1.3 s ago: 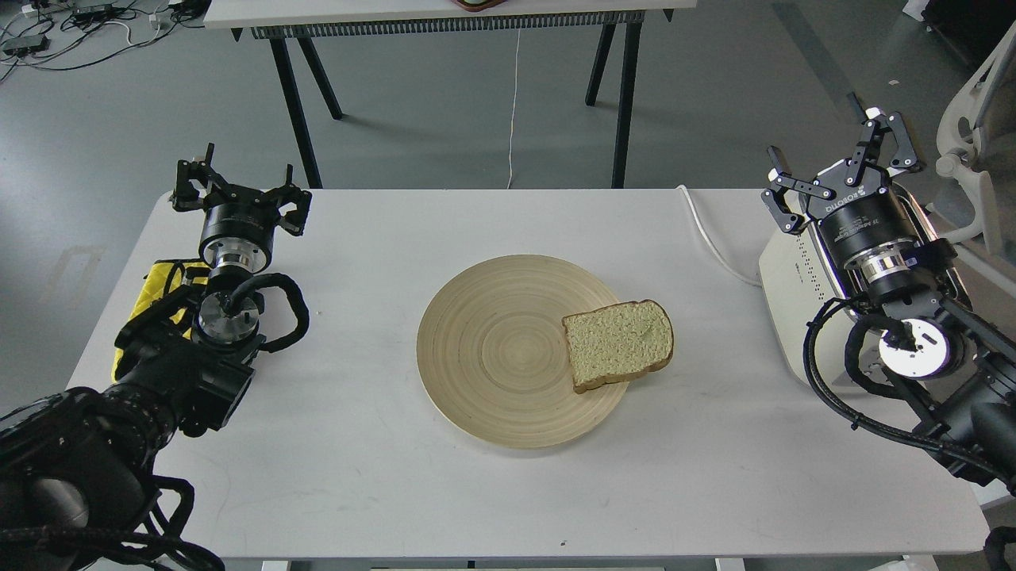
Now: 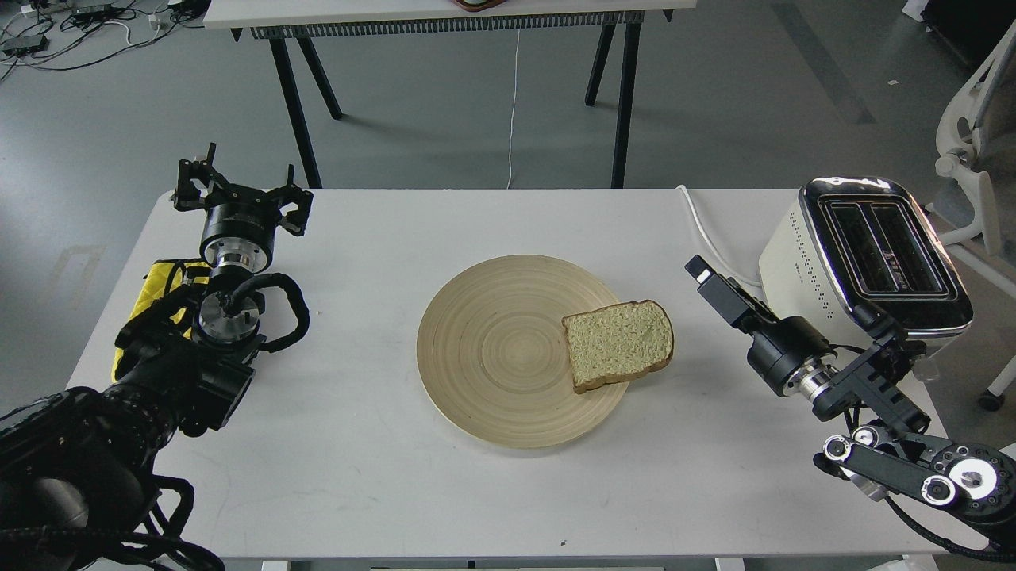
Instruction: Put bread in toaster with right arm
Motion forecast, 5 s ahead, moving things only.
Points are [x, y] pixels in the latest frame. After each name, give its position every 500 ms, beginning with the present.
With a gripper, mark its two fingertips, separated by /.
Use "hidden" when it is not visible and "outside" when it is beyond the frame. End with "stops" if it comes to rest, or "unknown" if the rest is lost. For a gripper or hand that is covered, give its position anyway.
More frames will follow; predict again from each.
slice of bread: [618, 344] [623, 328] [630, 305] [659, 257] [885, 161] [958, 179] [926, 218] [892, 234] [872, 239] stops
robot's right gripper: [699, 280]/[732, 298] [653, 324]/[671, 334] [659, 331]/[659, 331] [727, 221]/[727, 221] outside outside [988, 199]/[988, 199] [902, 240]/[943, 251] [952, 128]/[998, 147] [788, 80]/[755, 143] [748, 145]/[696, 194]

